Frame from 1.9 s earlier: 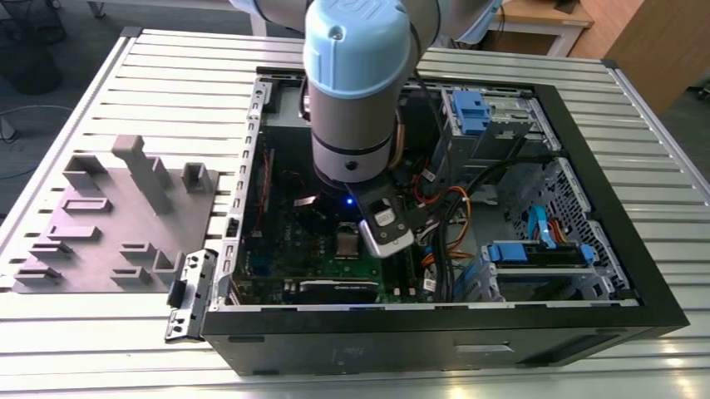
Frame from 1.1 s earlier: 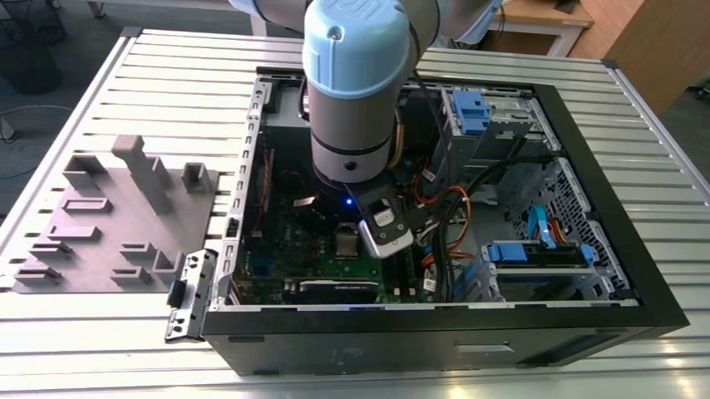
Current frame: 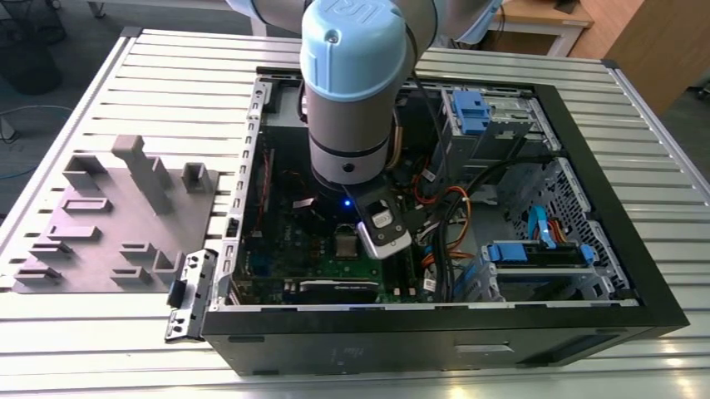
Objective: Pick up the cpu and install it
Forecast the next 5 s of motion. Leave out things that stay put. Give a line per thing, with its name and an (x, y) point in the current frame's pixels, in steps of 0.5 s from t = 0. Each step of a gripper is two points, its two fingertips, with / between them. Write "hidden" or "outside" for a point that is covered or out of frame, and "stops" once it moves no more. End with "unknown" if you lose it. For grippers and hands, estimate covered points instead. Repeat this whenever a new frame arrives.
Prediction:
gripper: (362, 251)/(339, 251) (362, 251)/(339, 251) (363, 251)/(338, 251) (365, 251)/(336, 251) (365, 248)/(337, 248) (366, 242)/(337, 242) (367, 237)/(337, 237) stops

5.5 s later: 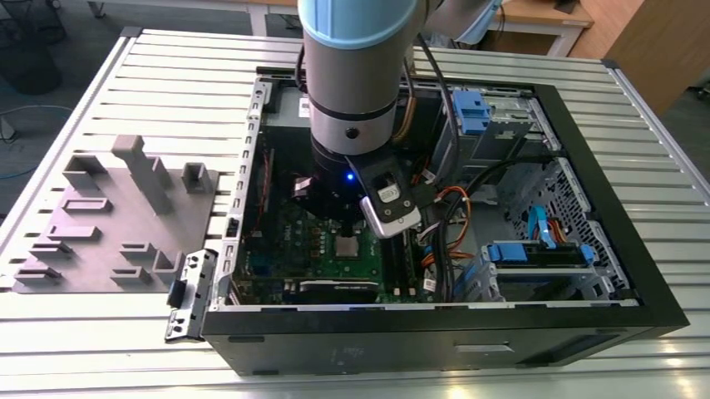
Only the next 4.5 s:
gripper: (355, 236)/(349, 236) (352, 236)/(352, 236) (352, 236)/(352, 236) (353, 235)/(352, 235) (353, 235)/(352, 235) (354, 235)/(354, 235) (359, 235)/(359, 235) (367, 234)/(367, 234) stops

